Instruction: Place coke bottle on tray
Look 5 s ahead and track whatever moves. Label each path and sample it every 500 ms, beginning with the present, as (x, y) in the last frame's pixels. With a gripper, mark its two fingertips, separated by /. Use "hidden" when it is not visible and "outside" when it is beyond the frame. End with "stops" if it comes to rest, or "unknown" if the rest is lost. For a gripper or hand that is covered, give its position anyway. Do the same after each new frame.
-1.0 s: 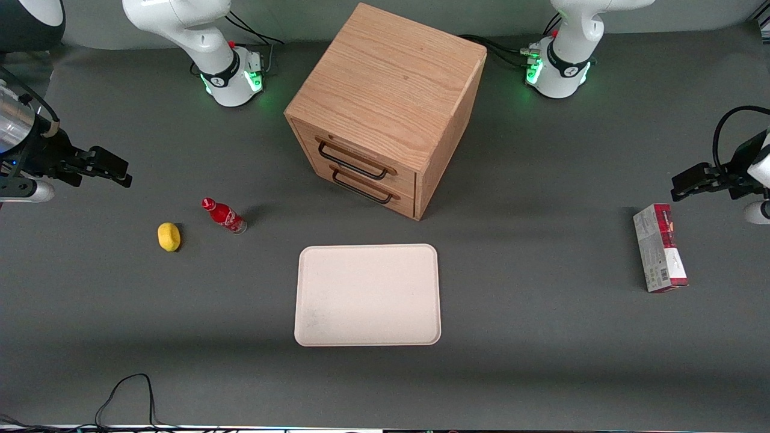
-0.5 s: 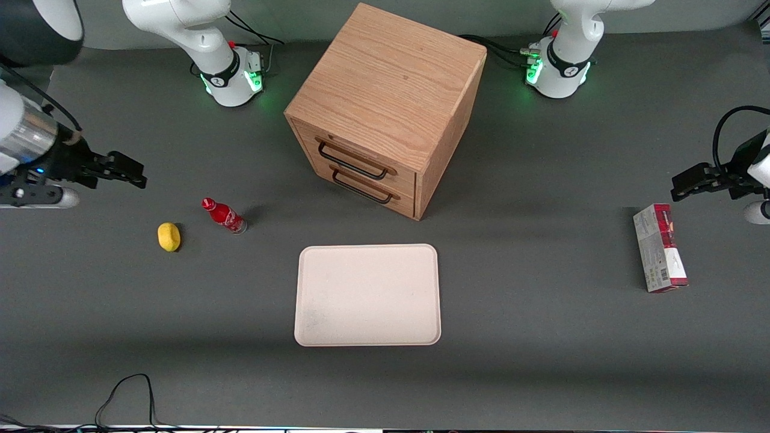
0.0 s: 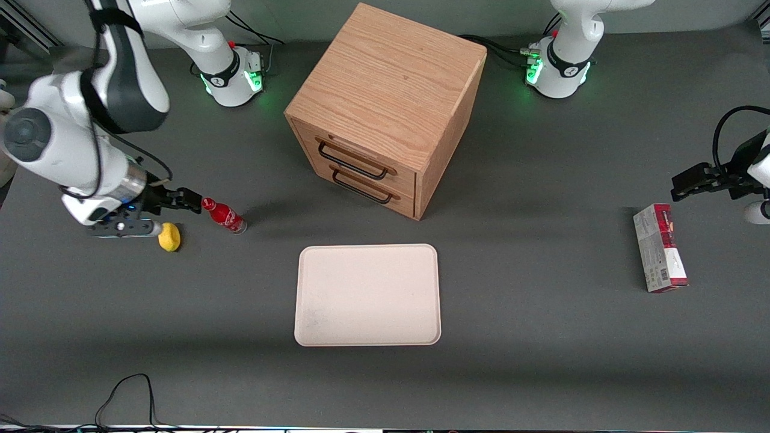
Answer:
red coke bottle: (224, 216) (224, 216) (224, 216) (224, 216) (201, 219) (161, 211) (214, 247) (267, 282) (287, 299) (299, 310) (309, 319)
gripper: (162, 211)/(200, 210) (186, 210)/(220, 208) (194, 207)/(225, 205) (207, 207)/(218, 207) (182, 208)/(194, 208) (131, 200)/(146, 201) (209, 236)/(224, 236) (247, 273)/(262, 273) (286, 302)/(299, 301) (294, 310)/(306, 309) (283, 314)/(315, 316)

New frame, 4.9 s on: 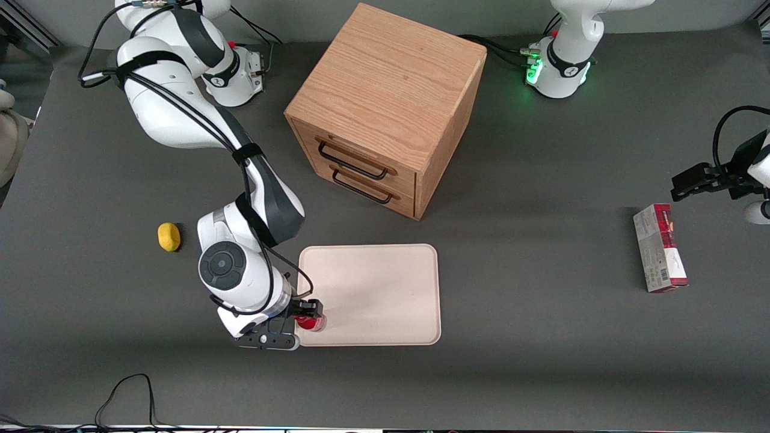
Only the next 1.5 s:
gripper: (286, 313)/(314, 315) (248, 299)/(288, 303) (153, 247)/(194, 251) (108, 195)/(149, 197)

